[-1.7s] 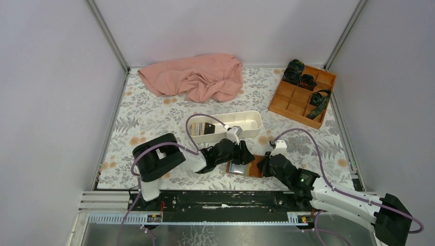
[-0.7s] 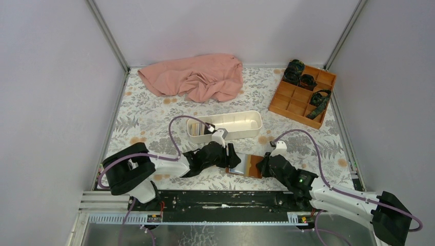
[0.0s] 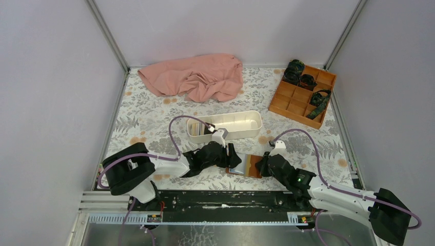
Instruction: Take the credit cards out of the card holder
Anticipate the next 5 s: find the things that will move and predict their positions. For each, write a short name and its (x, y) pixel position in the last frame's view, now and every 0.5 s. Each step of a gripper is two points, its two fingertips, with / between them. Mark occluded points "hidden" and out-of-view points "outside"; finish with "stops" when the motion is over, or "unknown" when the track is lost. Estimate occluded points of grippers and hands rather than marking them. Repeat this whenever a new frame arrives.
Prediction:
brown leather card holder: (245, 165) (245, 165) (245, 165) (245, 165) (250, 166) (253, 167) (256, 168) (261, 169) (265, 171) (268, 173) (271, 173)
robot's left gripper: (231, 159)/(241, 161) (230, 157)/(241, 159) (230, 160)/(241, 162) (232, 161)/(243, 164) (237, 163)/(247, 165) (246, 161)/(256, 164) (249, 162)/(259, 165) (255, 162)/(264, 164) (263, 165)/(271, 167) (262, 166)/(270, 168) (257, 170)/(266, 173)
robot's right gripper: (256, 164)/(256, 164) (256, 164)/(256, 164) (256, 164)/(256, 164) (256, 164)/(256, 164) (256, 164)/(256, 164) (256, 164)/(256, 164) (258, 162)/(258, 162) (267, 156)/(267, 156) (273, 154)/(274, 154) (270, 159)/(274, 160) (264, 165)/(269, 167)

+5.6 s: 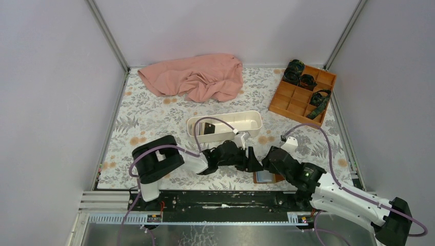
brown leather card holder: (271, 172) (269, 171) (257, 168) (243, 163) (242, 162) stops
robot's left gripper: (255, 165)/(263, 167) (248, 164)/(255, 164) (244, 161)/(251, 161) (234, 156)/(242, 156) (226, 161)/(235, 160) (227, 161)/(235, 159) (230, 159)/(238, 157) (232, 157)/(240, 155) (233, 155)/(242, 153) stops
robot's right gripper: (262, 161)/(269, 162) (262, 168)/(273, 170) (250, 165)/(261, 166) (235, 159)/(244, 160) (237, 157)/(239, 157) (242, 158)/(242, 158) (245, 161)/(245, 161) stops

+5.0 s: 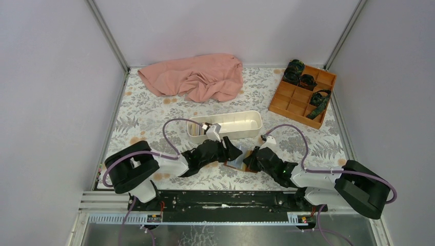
brown leather card holder: (242, 159) (241, 160) (242, 162) (243, 162) (242, 161) (242, 161) (243, 162) stops
robot's left gripper: (234, 153)/(243, 152) (244, 155)/(252, 154) (251, 159)/(257, 159) (253, 161)/(259, 160) (250, 160)/(256, 160) (242, 158)/(250, 158) (239, 161)/(248, 162) (241, 161)/(250, 162) (246, 167)/(252, 167) (242, 162)/(247, 160) (245, 160)/(249, 158)
robot's right gripper: (244, 161)/(244, 161) (242, 160)/(242, 160) (248, 161)/(248, 161) (252, 163)/(252, 163) (259, 155)/(260, 155) (254, 160)/(254, 160) stops

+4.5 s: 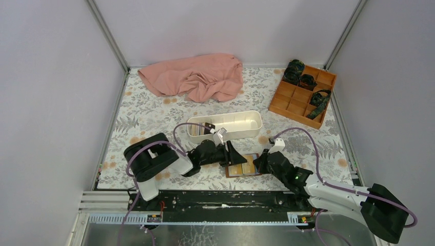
robot's left gripper: (242, 161)/(247, 160) (244, 160)/(249, 158) (239, 158)/(245, 157) (238, 162)/(245, 161) (242, 163)/(248, 162) (244, 164)/(250, 162) (244, 161)/(249, 159) (246, 157)/(251, 155) (247, 159)/(252, 157) (250, 166)/(251, 166) (244, 166)/(244, 166)

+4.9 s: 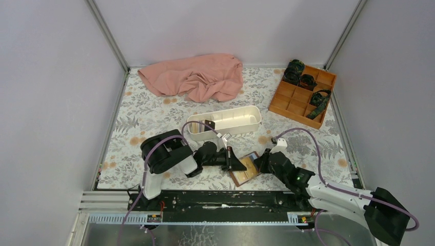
brown leather card holder: (246, 169) (241, 162) (234, 154) stops
yellow credit card: (249, 167) (241, 161) (233, 154) (231, 156) (230, 157) (225, 156) (226, 150) (228, 151) (230, 153) (230, 143) (218, 109)
robot's left gripper: (246, 167)/(246, 167) (239, 161)/(239, 161) (230, 154)/(230, 154) (229, 156)/(229, 156) (228, 157)/(228, 157) (221, 160)/(221, 160) (221, 151)/(221, 151) (226, 152)/(226, 152) (228, 157)/(228, 157) (209, 141)/(216, 142) (189, 146)/(199, 144)
robot's right gripper: (255, 161)/(255, 161) (254, 160)/(254, 160) (256, 160)/(256, 160) (247, 154)/(248, 154) (241, 154)/(242, 154) (243, 151)/(243, 151) (240, 148)/(244, 145) (234, 157)/(236, 155) (235, 156)/(235, 156) (234, 145)/(234, 145) (221, 110)/(221, 110)

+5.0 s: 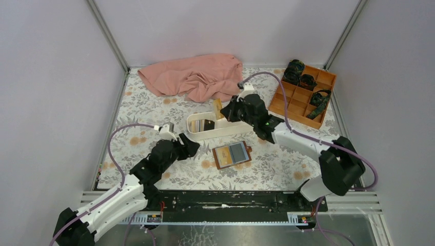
yellow credit card: (218, 109) (209, 118) hidden hidden hidden (211, 124) stops
robot's left gripper: (188, 146)/(199, 144) (177, 147)/(190, 144) (175, 148)/(189, 144) (175, 148)/(189, 145) (175, 148)/(189, 145) (183, 148)/(196, 147) (210, 162)/(221, 164) (211, 152)/(217, 153) (219, 156)/(219, 156) (218, 159)/(218, 159) (221, 156)/(221, 156)
robot's right gripper: (221, 110)/(221, 110) (209, 119)/(209, 119) (205, 122)/(205, 122) (201, 124)/(202, 124) (204, 126)/(209, 124) (229, 125)/(236, 124) (242, 145)/(249, 144) (230, 155)/(234, 154) stops

